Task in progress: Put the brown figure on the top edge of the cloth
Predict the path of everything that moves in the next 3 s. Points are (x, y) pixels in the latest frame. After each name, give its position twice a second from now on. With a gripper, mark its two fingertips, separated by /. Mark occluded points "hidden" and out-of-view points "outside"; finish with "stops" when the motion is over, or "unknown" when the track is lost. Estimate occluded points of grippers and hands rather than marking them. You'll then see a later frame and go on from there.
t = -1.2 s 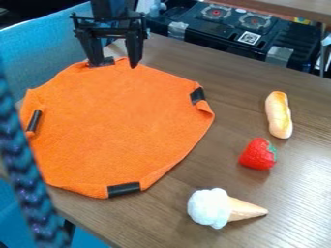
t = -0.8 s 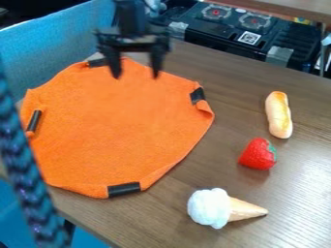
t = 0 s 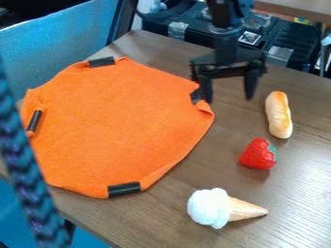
golden-brown toy bread loaf: (279, 114) (279, 114) (279, 114) (270, 105) (255, 89) (208, 76) (175, 87)
black robot gripper: (208, 103)/(249, 99) (237, 108)/(277, 105) (257, 115)/(292, 112) (255, 112)/(286, 108) (242, 99)/(272, 92) (195, 87)/(224, 77) (163, 95)/(189, 86)

